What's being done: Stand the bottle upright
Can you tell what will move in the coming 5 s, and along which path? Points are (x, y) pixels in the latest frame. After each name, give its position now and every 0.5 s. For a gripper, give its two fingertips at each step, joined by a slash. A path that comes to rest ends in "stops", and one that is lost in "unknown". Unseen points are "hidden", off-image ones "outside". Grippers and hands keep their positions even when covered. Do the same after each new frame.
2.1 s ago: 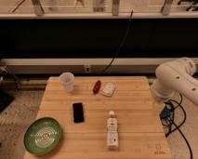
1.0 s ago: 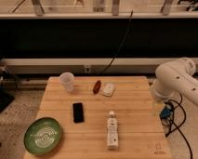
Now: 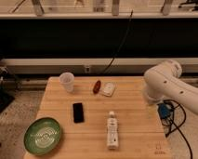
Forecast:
clear plastic bottle with white label: (113, 131) (113, 131) (113, 131) (113, 131) (113, 131) (113, 131) (113, 131) (113, 131) (113, 131) (113, 132) (115, 135)
robot's right gripper: (149, 117)/(141, 95) (145, 119)/(135, 97) (142, 120)/(129, 100) (139, 121)/(124, 102) (136, 122)/(118, 105) (134, 124)/(115, 108) (132, 126)/(114, 111) (131, 128)/(113, 114) (131, 130)/(112, 116) (130, 133)/(111, 119) (129, 134)/(110, 121)

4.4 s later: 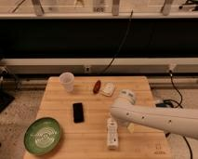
clear plastic bottle with white label: (113, 131) (115, 135) (117, 138) (119, 142) (118, 140) (117, 138) (119, 134) (122, 131) (124, 128) (126, 125) (128, 122)
robot's right gripper: (130, 132)/(111, 118) (130, 134)/(110, 121) (129, 136)/(110, 123) (128, 137)/(109, 125) (127, 137)/(109, 126) (122, 133)/(115, 129) (122, 126)/(121, 126) (125, 124)/(124, 123) (127, 121)/(126, 120) (130, 118)/(129, 117) (132, 115)/(131, 115)

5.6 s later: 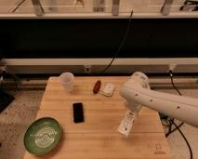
clear plastic bottle with white label: (128, 120) (128, 118) (127, 116) (125, 113) (122, 110) (121, 108) (121, 106) (122, 104) (123, 101) (125, 99) (126, 98)
robot's right gripper: (132, 113)/(131, 113) (131, 111)/(130, 111) (130, 109)/(129, 108) (129, 107)/(127, 106) (126, 104)/(125, 103) (124, 102)/(123, 101) (125, 100)/(124, 99) (126, 98)/(125, 97) (127, 97)/(126, 96) (129, 96)/(128, 95) (131, 94)/(130, 94)

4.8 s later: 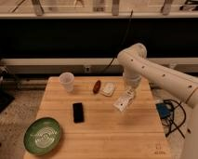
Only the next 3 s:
clear plastic bottle with white label: (126, 98) (127, 97) (127, 97) (129, 97) (131, 98) (132, 98) (133, 98)
robot's right gripper: (131, 95)/(129, 95) (132, 94)/(130, 93) (132, 93)/(131, 92) (134, 93)/(132, 93) (135, 94)/(133, 93) (136, 94)/(134, 93) (136, 94)/(135, 94)

